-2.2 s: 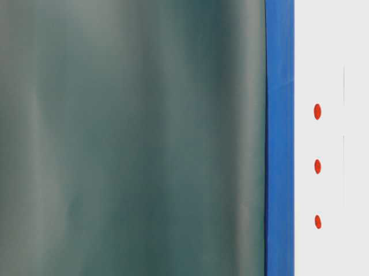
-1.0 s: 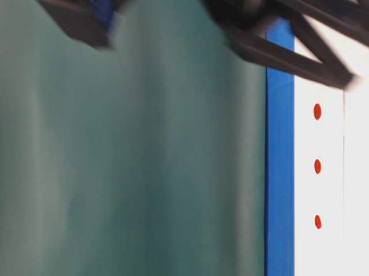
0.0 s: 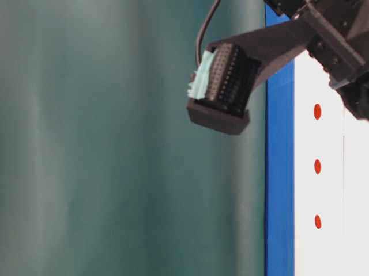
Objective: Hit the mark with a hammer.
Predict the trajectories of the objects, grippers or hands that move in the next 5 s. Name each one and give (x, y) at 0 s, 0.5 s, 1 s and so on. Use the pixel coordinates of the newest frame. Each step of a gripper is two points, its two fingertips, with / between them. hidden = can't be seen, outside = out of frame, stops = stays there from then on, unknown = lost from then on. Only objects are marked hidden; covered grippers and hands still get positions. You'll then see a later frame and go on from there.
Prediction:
wooden mallet: hidden hidden (261, 201) (225, 181) (211, 175) (170, 177) (131, 179) (126, 181) (129, 181) (131, 180) (135, 179)
right gripper: outside outside (283, 156)/(270, 164) (242, 164)/(233, 169) (225, 166)/(217, 170) (184, 173)/(168, 176) (146, 181)/(122, 182) (141, 183)/(117, 183) (144, 182)/(119, 183) (146, 182)/(122, 183) (151, 181)/(125, 183)

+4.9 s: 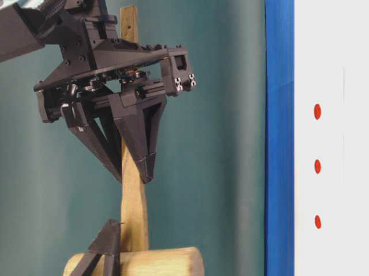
wooden mallet: (133, 179) (143, 179) (153, 178) (165, 178) (165, 178) (162, 179) (173, 174) (188, 167) (192, 163) (187, 161) (230, 158)
right gripper: (148, 182)/(124, 183) (164, 176)/(131, 181) (180, 171)/(138, 179) (188, 160)/(158, 170) (190, 155)/(179, 160) (188, 157)/(178, 162) (195, 147)/(186, 152) (206, 132)/(197, 138) (208, 127)/(199, 132) (204, 128)/(197, 132) (249, 125)/(242, 128)
left gripper: (115, 220)/(128, 225) (126, 222)/(135, 222) (137, 224)/(141, 219) (155, 233)/(146, 223) (155, 233)/(146, 223) (147, 235)/(138, 225) outside outside outside outside outside

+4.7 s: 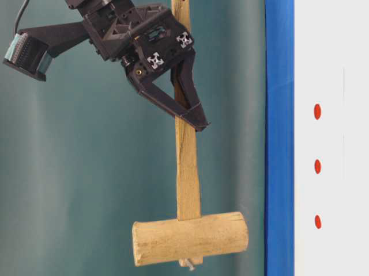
wooden mallet: (187, 158) (262, 158) (253, 151) (252, 134) (251, 118) (233, 99) (194, 75) (236, 66) (213, 76) (195, 105) (197, 163)
right gripper: (204, 128)/(197, 131) (282, 123)/(276, 125) (269, 115)/(262, 118) (268, 96)/(261, 99) (267, 77)/(260, 80) (251, 53)/(244, 57) (215, 19)/(208, 23) (250, 9)/(243, 12) (234, 19)/(227, 23) (215, 51)/(207, 56) (217, 124)/(209, 128)

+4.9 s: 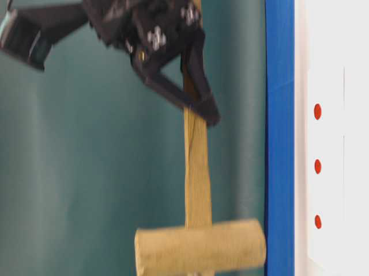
wooden mallet: (197, 161) (195, 171) (194, 175) (194, 175) (195, 175) (208, 175) (222, 176) (194, 178) (188, 178) (184, 178) (184, 178)
right gripper: (217, 121)/(209, 126) (217, 138)/(208, 142) (216, 144)/(207, 148) (217, 144)/(207, 148) (217, 144)/(207, 148) (218, 145)/(204, 148) (218, 147)/(197, 147) (219, 147)/(196, 148) (230, 147)/(206, 150) (234, 148)/(212, 152) (231, 149)/(216, 154)
left gripper: outside outside (206, 247)/(184, 240) (205, 243)/(185, 238) (205, 236)/(186, 233) (209, 235)/(194, 230) (204, 237)/(199, 232) (167, 233)/(180, 238) (157, 235)/(187, 243) (152, 236)/(190, 245) (152, 235)/(190, 245)

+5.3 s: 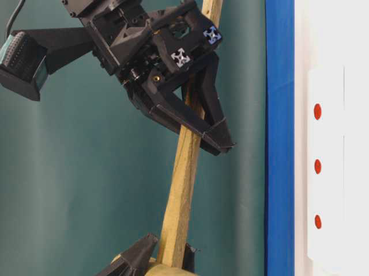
wooden mallet: (183, 178) (190, 178) (189, 164) (203, 164) (252, 172) (346, 184) hidden hidden hidden hidden hidden
right gripper: (229, 150)/(217, 155) (232, 148)/(220, 154) (231, 117)/(220, 123) (247, 107)/(236, 114) (312, 99)/(297, 109) (367, 87)/(367, 95) outside outside outside outside (368, 128)/(363, 132)
left gripper: (153, 235)/(189, 245) (144, 241)/(199, 258) outside outside outside outside outside outside outside outside outside

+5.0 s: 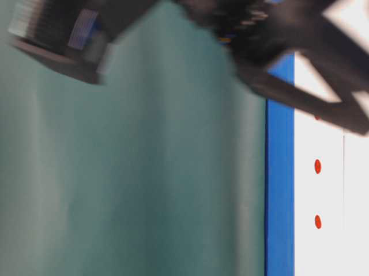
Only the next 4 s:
right gripper: (368, 128)/(363, 132) (195, 84)/(182, 96) (125, 11)/(118, 15) outside outside outside outside outside outside

